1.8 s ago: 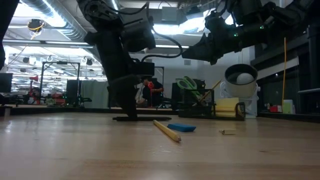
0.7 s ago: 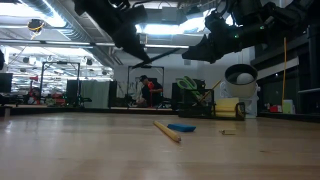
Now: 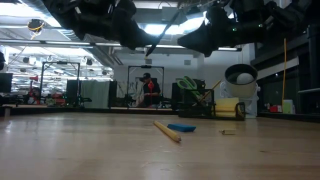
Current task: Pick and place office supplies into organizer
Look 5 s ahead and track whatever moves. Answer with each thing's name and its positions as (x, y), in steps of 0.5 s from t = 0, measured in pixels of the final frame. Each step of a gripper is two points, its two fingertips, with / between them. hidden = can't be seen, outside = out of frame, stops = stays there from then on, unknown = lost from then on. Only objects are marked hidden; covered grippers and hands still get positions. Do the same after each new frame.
black pen: (163, 33) (163, 34) (164, 35) (164, 35) (164, 35) (164, 35) (164, 35) (170, 47) (179, 60) (188, 72) (196, 85)
robot's left gripper: (158, 42)/(158, 42) (161, 43)/(160, 42) (161, 43)/(161, 42) (160, 42)/(160, 42) (160, 42)/(160, 42) (160, 42)/(160, 42) (160, 43)/(160, 42) (155, 40)/(155, 39) (146, 43)/(146, 43) stops
robot's right gripper: (177, 41)/(178, 43) (162, 27)/(162, 32) (158, 36)/(159, 39) (166, 32)/(166, 35) (165, 30)/(166, 32) (165, 24)/(165, 28) (165, 24)/(165, 25) (168, 38)/(169, 39) (186, 53)/(187, 53) (196, 64)/(197, 64) (190, 74)/(192, 74)

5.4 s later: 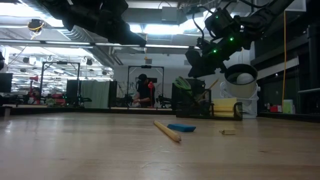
robot's right gripper: (188, 76)/(193, 77) (188, 65)/(193, 66) (190, 37)/(189, 42) (216, 14)/(212, 24) (257, 36)/(254, 45) (252, 77)/(261, 83) (207, 121)/(224, 127) (227, 112)/(244, 116) (224, 111)/(240, 113) (219, 116)/(236, 118) (219, 134)/(236, 135)

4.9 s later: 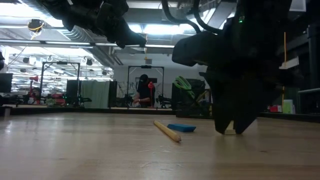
yellow binder clip: (228, 132) (230, 132) (230, 132) (230, 132) (231, 132) (231, 132) (231, 132) (222, 112) (202, 81) (193, 74) (192, 80)
robot's right gripper: (219, 134)/(237, 135) (224, 136)/(242, 136) (227, 136)/(244, 135) (229, 136)/(245, 135) (227, 136)/(241, 134) (229, 136)/(237, 135) (229, 135)/(235, 134) (220, 114)/(226, 115) (200, 81)/(205, 81) (190, 73)/(194, 73) (191, 79)/(194, 79)

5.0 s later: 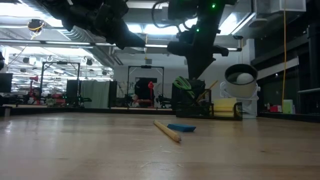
yellow binder clip: (192, 80) (191, 87) (190, 91) hidden hidden hidden hidden hidden hidden hidden hidden
robot's right gripper: (191, 79)/(195, 79) (190, 83)/(194, 83) (188, 90)/(192, 90) (188, 99)/(191, 98) (188, 99)/(191, 99) (188, 105)/(191, 105) (187, 105)/(190, 104) (187, 105)/(190, 104) (187, 105)/(190, 103) (186, 104)/(190, 102) (182, 96)/(183, 95)

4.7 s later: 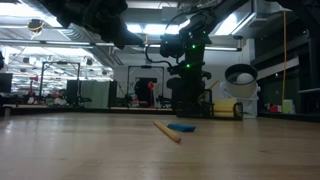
blue eraser: (182, 127) (182, 127) (182, 127) (182, 127) (182, 127) (182, 127) (182, 127) (182, 127) (187, 127) (190, 127) (192, 127)
robot's left gripper: (142, 43)/(142, 43) (142, 43)/(142, 42) (134, 39)/(134, 39) (119, 35)/(119, 35) stops
robot's right gripper: (186, 104)/(191, 101) (181, 90)/(181, 90) (183, 75)/(183, 75) (177, 60)/(178, 60) (173, 75)/(183, 81) (172, 106)/(188, 111) (171, 121)/(186, 124) (177, 136)/(190, 135) (186, 139)/(194, 134) (189, 139)/(193, 132) (189, 132)/(196, 130)

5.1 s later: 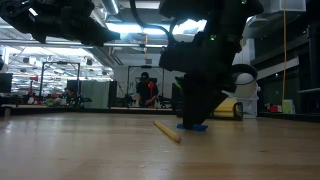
blue eraser: (193, 127) (193, 127) (193, 127) (193, 127) (193, 127) (193, 127) (191, 122) (192, 104) (190, 80) (189, 76) (190, 84)
robot's right gripper: (189, 132)/(197, 131) (195, 134)/(199, 133) (194, 133)/(197, 132) (192, 133)/(197, 131) (196, 144)/(201, 141) (197, 143)/(200, 141) (190, 124)/(193, 123) (187, 105)/(190, 105) (189, 79)/(191, 79) (187, 76)/(190, 75) (190, 88)/(192, 88)

